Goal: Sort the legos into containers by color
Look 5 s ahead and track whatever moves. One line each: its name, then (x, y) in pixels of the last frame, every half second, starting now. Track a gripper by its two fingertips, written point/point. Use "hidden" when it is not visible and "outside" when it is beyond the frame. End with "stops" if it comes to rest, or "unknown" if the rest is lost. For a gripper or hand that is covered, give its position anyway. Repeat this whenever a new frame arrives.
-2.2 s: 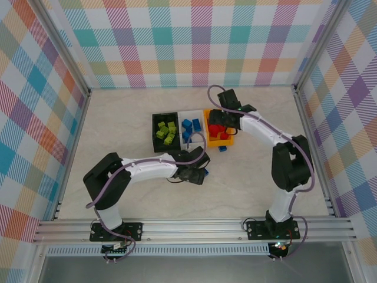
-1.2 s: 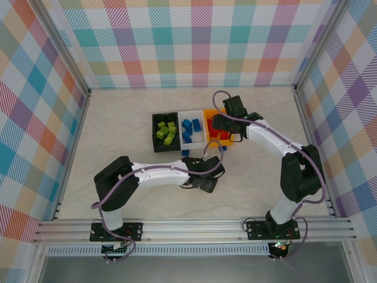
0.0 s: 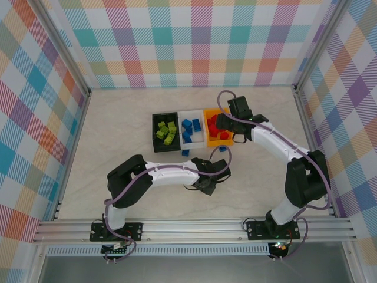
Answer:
black bin with green legos: (166, 132) (166, 132) (166, 132) (166, 132) (166, 132) (166, 132) (167, 133) (167, 133) (167, 132) (166, 131) (163, 125)
white bin with blue legos: (192, 130) (192, 130) (192, 130) (192, 130) (192, 130) (192, 130) (193, 130) (193, 130) (193, 129) (192, 127) (189, 122)
orange bin with red legos: (219, 127) (219, 127) (219, 127) (219, 127) (219, 127) (219, 127) (219, 126) (219, 126) (219, 126) (217, 124) (213, 119)
blue lego brick: hidden (207, 171) (207, 171) hidden hidden hidden (200, 138) (199, 138) (199, 137) (198, 135) (195, 130)
robot's left gripper: (201, 183)/(206, 186) (183, 139)/(189, 139) (190, 121)/(197, 122) (174, 124)/(195, 124) (144, 163)/(166, 159) (139, 165)/(160, 159) (133, 168)/(154, 161) (132, 168)/(154, 161) (130, 168)/(152, 162) stops
robot's right gripper: (221, 122)/(237, 124) (222, 133)/(237, 135) (215, 150)/(231, 151) (203, 170)/(219, 168) (202, 172)/(214, 170) (195, 156)/(201, 154) (186, 130)/(198, 129) (182, 126)/(196, 125) (187, 122)/(195, 122) (184, 113)/(191, 113) (179, 107)/(188, 108)

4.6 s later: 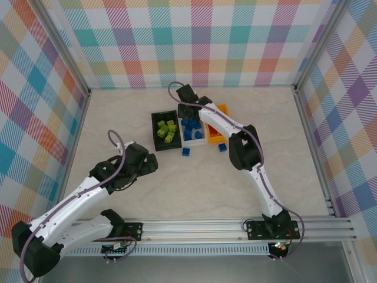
black bin with green legos: (166, 131) (162, 124) stops
blue lego brick: (222, 147) (222, 147) (222, 147) hidden hidden hidden hidden hidden (187, 120) (187, 120) hidden
robot's right gripper: (183, 112)/(191, 112) (178, 107)/(189, 107) (190, 111)/(207, 112) (214, 143)/(230, 144) (220, 147)/(229, 147) (207, 139)/(213, 138) (184, 119)/(195, 119) (182, 137)/(199, 135) (181, 154)/(195, 151) (185, 152)/(192, 151) (184, 126)/(191, 125)

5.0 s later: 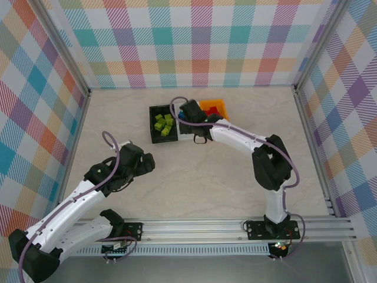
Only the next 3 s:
robot's left gripper: (126, 166)/(148, 160) (125, 165)/(147, 158) (116, 147)/(138, 139) (105, 144)/(125, 138) (117, 143)/(136, 140) (118, 141)/(138, 138) (118, 140)/(138, 137)
robot's right gripper: (184, 125)/(191, 124) (181, 119)/(196, 118) (201, 109)/(223, 110) (222, 123)/(245, 126) (247, 128)/(269, 130) (251, 142)/(270, 143) (250, 137)/(269, 137)

